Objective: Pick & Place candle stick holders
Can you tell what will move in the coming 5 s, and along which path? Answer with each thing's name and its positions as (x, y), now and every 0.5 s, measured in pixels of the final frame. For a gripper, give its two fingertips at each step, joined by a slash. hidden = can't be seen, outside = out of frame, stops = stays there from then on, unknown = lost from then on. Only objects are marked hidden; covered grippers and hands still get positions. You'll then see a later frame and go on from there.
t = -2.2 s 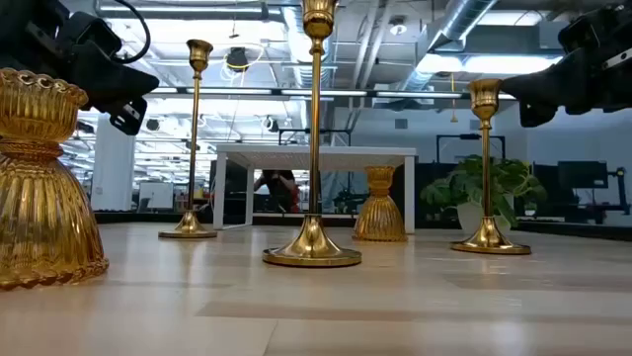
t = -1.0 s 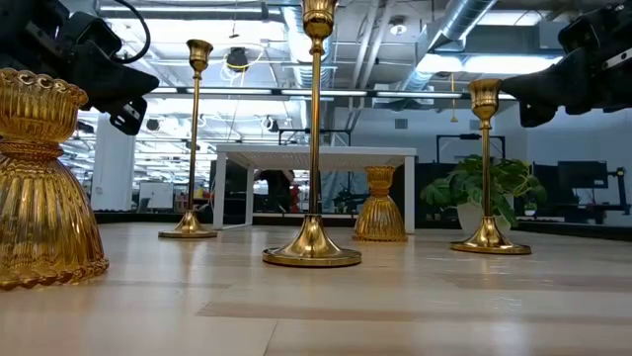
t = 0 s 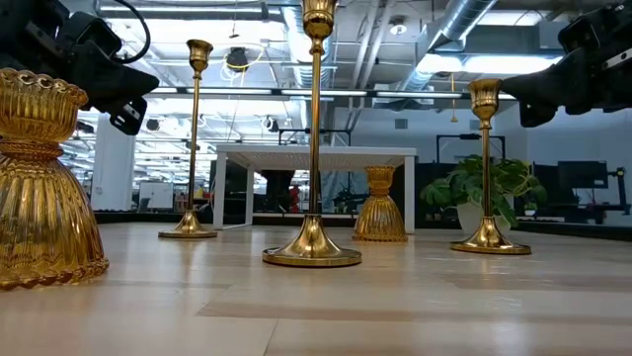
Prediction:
robot's left gripper: (156, 83)/(155, 83) (156, 83)/(155, 83) (157, 75)/(157, 75) (158, 73)/(157, 73) (158, 73)/(157, 73) (158, 73)/(157, 73) (161, 94)/(160, 94) (173, 113)/(166, 111) (193, 138)/(185, 135) (196, 146)/(189, 141) (200, 158)/(195, 152)

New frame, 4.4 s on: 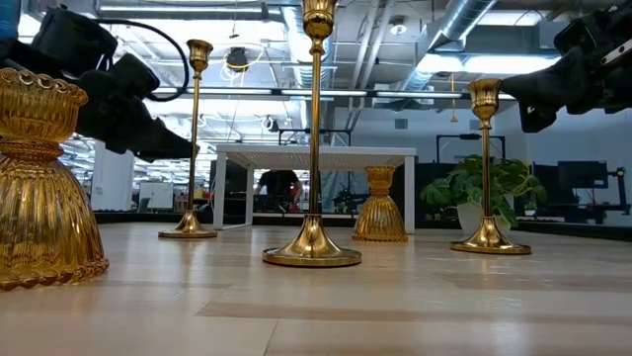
tall brass candlestick holder: (194, 139) (194, 140) (194, 140) (193, 142) (193, 144) (225, 68) (265, 17) (294, 38) (314, 65) (316, 81) (317, 96)
robot's left gripper: (193, 147)/(186, 142) (200, 156)/(194, 150) (199, 156)/(197, 154) (198, 154)/(198, 153) (196, 148)/(196, 146) (226, 59)/(224, 57) outside (293, 54)/(293, 53) (316, 79)/(317, 78) (311, 96)/(312, 95) (321, 114)/(321, 113)

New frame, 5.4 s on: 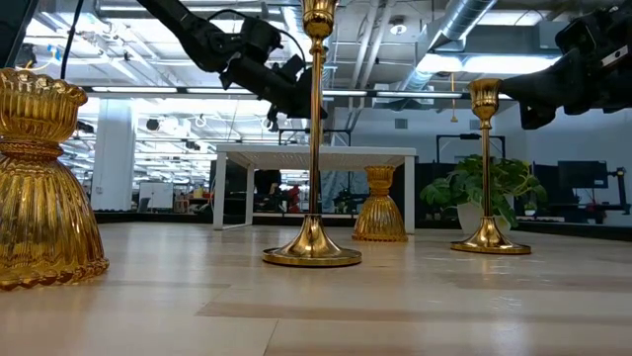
robot's left gripper: (323, 118)/(324, 118) (321, 121)/(322, 121) (317, 123)/(322, 121) (314, 97)/(321, 93) (274, 68)/(278, 62) (252, 45)/(252, 45) (184, 8)/(183, 8) (183, 31)/(183, 31) (189, 33)/(188, 33) (211, 48)/(207, 46) (230, 50)/(213, 43)

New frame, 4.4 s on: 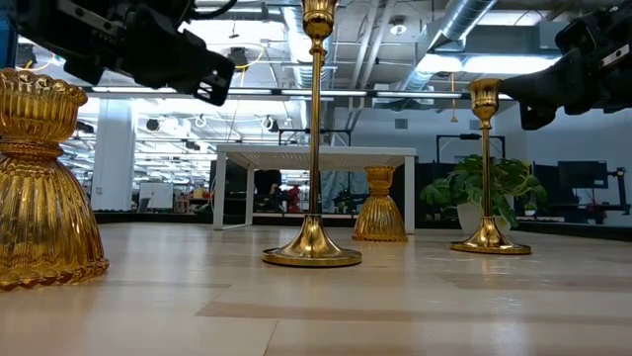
medium brass candlestick holder: (314, 130) (314, 130) (314, 130) (314, 130) (314, 129) (313, 128) (299, 116) (265, 23) (265, 26) (282, 73) (285, 93)
robot's left gripper: (205, 42)/(203, 41) (224, 56)/(212, 50) (286, 75)/(266, 56) (311, 63)/(285, 37) (312, 57)/(292, 36) (309, 51)/(300, 43) (300, 36)/(298, 34) outside (257, 6)/(258, 5) (286, 65)/(287, 65) (279, 92)/(280, 92)

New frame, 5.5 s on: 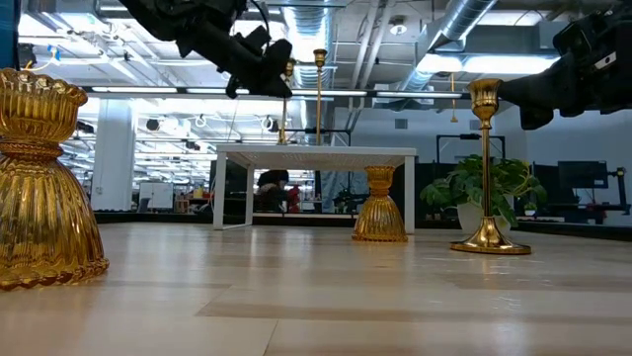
robot's left gripper: (288, 97)/(289, 97) (292, 103)/(293, 103) (297, 100)/(298, 100) (294, 103)/(297, 101) (292, 104)/(299, 100) (289, 102)/(297, 98) (269, 72)/(275, 66) (244, 95)/(245, 93) (226, 70)/(226, 70) (191, 77)/(191, 77) (187, 80)/(187, 80)
robot's right gripper: (494, 92)/(494, 92) (494, 92)/(494, 92) (494, 92)/(494, 92) (494, 92)/(494, 92) (494, 92)/(494, 92) (494, 93)/(494, 93) (494, 93)/(494, 93) (494, 93)/(494, 93) (503, 87)/(503, 87) (514, 85)/(514, 85) (530, 154)/(530, 154)

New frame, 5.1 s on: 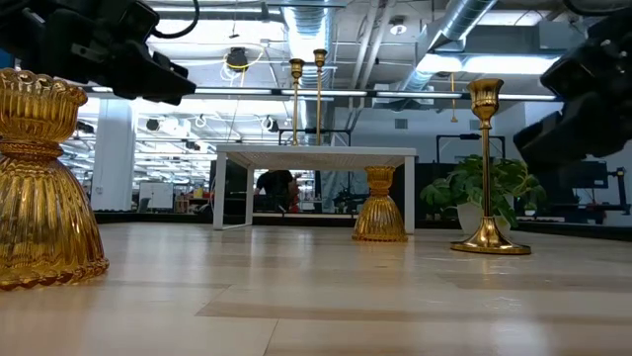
short brass candlestick holder: (488, 166) (488, 166) (488, 166) (488, 166) (488, 166) (482, 156) (451, 106) (412, 79) (360, 86) (340, 95) (340, 104)
robot's right gripper: (521, 153)/(521, 153) (521, 143)/(503, 152) (511, 143)/(491, 154) (495, 142)/(478, 152) (475, 147)/(460, 157) (468, 155)/(464, 157) (447, 110)/(447, 111) (396, 29)/(396, 29) (345, 69)/(345, 69) (325, 96)/(325, 96) (332, 106)/(332, 106)

